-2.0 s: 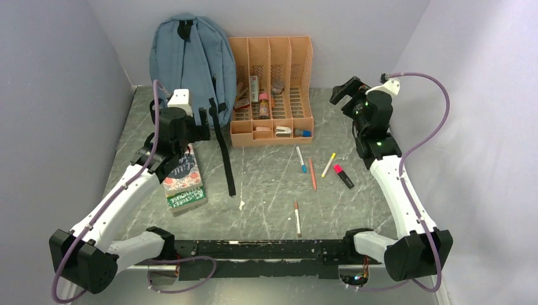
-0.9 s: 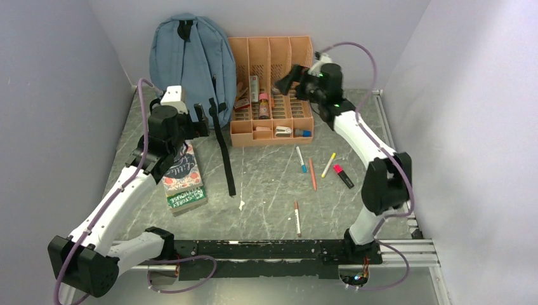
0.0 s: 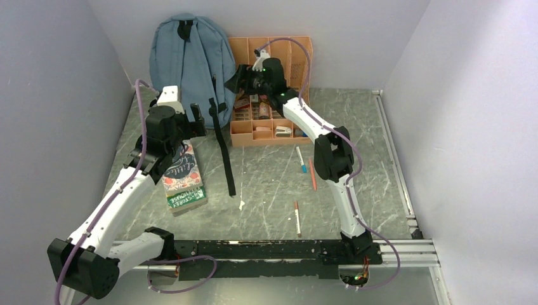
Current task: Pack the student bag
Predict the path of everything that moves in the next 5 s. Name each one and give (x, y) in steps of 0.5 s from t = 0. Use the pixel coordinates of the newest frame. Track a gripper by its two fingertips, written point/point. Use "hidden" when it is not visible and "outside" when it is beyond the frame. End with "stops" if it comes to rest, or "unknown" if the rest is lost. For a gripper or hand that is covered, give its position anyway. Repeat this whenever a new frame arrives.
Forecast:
blue backpack: (192, 72) (191, 74) (187, 78) (167, 91) (165, 129) (170, 139) (171, 141) (173, 143) (175, 141) (180, 131) (180, 131)
robot's left gripper: (177, 120)/(202, 118) (175, 121)/(201, 118) (158, 125)/(184, 115) (140, 123)/(166, 107) (137, 138)/(162, 121) (145, 157)/(167, 139) (149, 159)/(167, 139) (156, 166)/(172, 146) (165, 153)/(166, 151) (171, 129)/(172, 129) (171, 135)/(174, 134)
robot's right gripper: (225, 85)/(239, 86) (224, 84)/(231, 83) (221, 92)/(221, 92) (203, 115)/(203, 114) (208, 131)/(208, 131) (212, 151)/(212, 151) (210, 159)/(210, 159) (211, 162)/(211, 162) (211, 169)/(212, 163) (211, 163)/(218, 149) (223, 139)/(233, 135)

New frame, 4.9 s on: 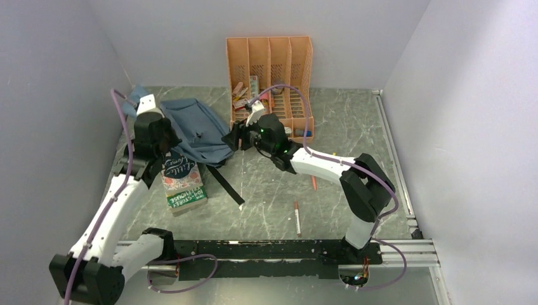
blue backpack: (181, 129) (179, 142) (177, 151) (177, 151) (175, 150) (170, 133) (159, 122) (156, 111) (168, 104) (201, 124) (225, 138)
robot's left gripper: (174, 130)/(174, 130) (149, 170)/(171, 154) (149, 152)/(172, 141) (142, 157)/(167, 146) (137, 157)/(162, 145) (134, 155)/(159, 142) (113, 152)/(139, 135) (91, 156)/(116, 134) (87, 159)/(111, 137) (89, 159)/(114, 137) (133, 150)/(157, 137)
robot's right gripper: (221, 139)/(232, 134) (222, 148)/(234, 147) (220, 160)/(231, 166) (212, 166)/(224, 173) (210, 164)/(211, 165) (190, 137)/(191, 137) (164, 107)/(164, 107) (161, 89)/(161, 89) (166, 71)/(166, 71) (211, 97)/(211, 97) (246, 121)/(246, 120)

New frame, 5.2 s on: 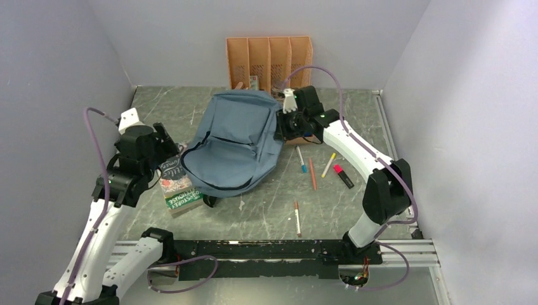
blue backpack: (233, 143) (240, 157) stops
robot's left gripper: (149, 151)/(172, 141) (159, 155)/(181, 146) (180, 147)/(201, 143) (189, 140)/(207, 144) (198, 144)/(211, 148) (201, 146)/(210, 150) (206, 146)/(208, 146) (204, 141)/(204, 141) (206, 138)/(206, 138) (208, 138)/(208, 138) (210, 138)/(210, 138)
robot's right gripper: (274, 137)/(278, 136) (285, 116)/(299, 116) (240, 136)/(254, 135) (245, 140)/(258, 139) (247, 143)/(260, 142) (247, 143)/(260, 142) (247, 143)/(260, 141) (247, 143)/(260, 141) (236, 129)/(247, 132) (215, 121)/(226, 127) (210, 121)/(219, 125)

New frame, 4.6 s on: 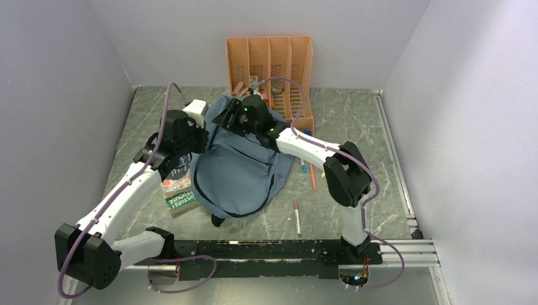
blue backpack: (240, 157) (240, 157) (240, 154) (241, 146) (247, 128) (255, 124) (255, 131) (255, 136) stops
robot's left gripper: (209, 138)/(209, 138) (211, 138)/(211, 138) (211, 138)/(211, 138) (211, 130)/(211, 130) (210, 119)/(210, 119) (203, 126)/(203, 126) (204, 129)/(204, 129) (204, 137)/(204, 137) (203, 140)/(203, 140) (204, 136)/(204, 136) (207, 135)/(207, 135)
robot's right gripper: (214, 121)/(225, 126) (208, 121)/(217, 125) (214, 126)/(214, 126) (228, 108)/(228, 108) (254, 90)/(254, 90) (275, 85)/(275, 85) (276, 87)/(278, 89) (266, 85)/(275, 84) (228, 113)/(236, 112) (219, 146)/(223, 136) (207, 143)/(212, 130)

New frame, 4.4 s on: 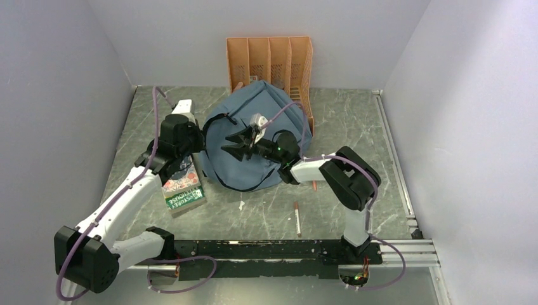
robot's left gripper: (203, 137)/(203, 137) (207, 136)/(207, 136) (208, 135)/(208, 135) (209, 135)/(210, 135) (202, 132)/(216, 133) (185, 120)/(206, 115) (198, 127)/(212, 125) (208, 129)/(208, 129) (207, 120)/(207, 120) (203, 105)/(203, 105) (192, 108)/(204, 105)
robot's right gripper: (222, 146)/(225, 137) (208, 144)/(213, 131) (205, 144)/(210, 131) (203, 139)/(206, 133) (205, 135)/(205, 135) (205, 140)/(205, 140) (205, 142)/(206, 142) (206, 144)/(206, 144) (209, 156)/(209, 155) (220, 169)/(220, 169) (222, 166)/(222, 166)

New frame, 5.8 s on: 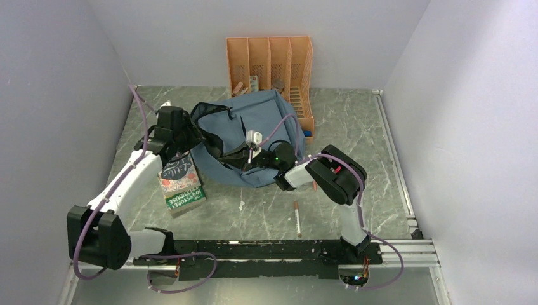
robot's left gripper: (193, 144)/(204, 136) (205, 146)/(205, 146) (187, 127)/(187, 127) (185, 129)/(185, 129) (178, 139)/(188, 132) (189, 146)/(197, 141) (191, 157)/(196, 153) (198, 159)/(204, 155) (199, 157)/(208, 151) (204, 157)/(207, 155) (203, 155)/(203, 155)
robot's right gripper: (218, 157)/(218, 157) (218, 158)/(218, 158) (221, 165)/(221, 165) (238, 159)/(238, 159) (235, 163)/(235, 163) (229, 162)/(229, 162) (228, 161)/(228, 160) (228, 161)/(228, 161) (227, 162)/(227, 161) stops

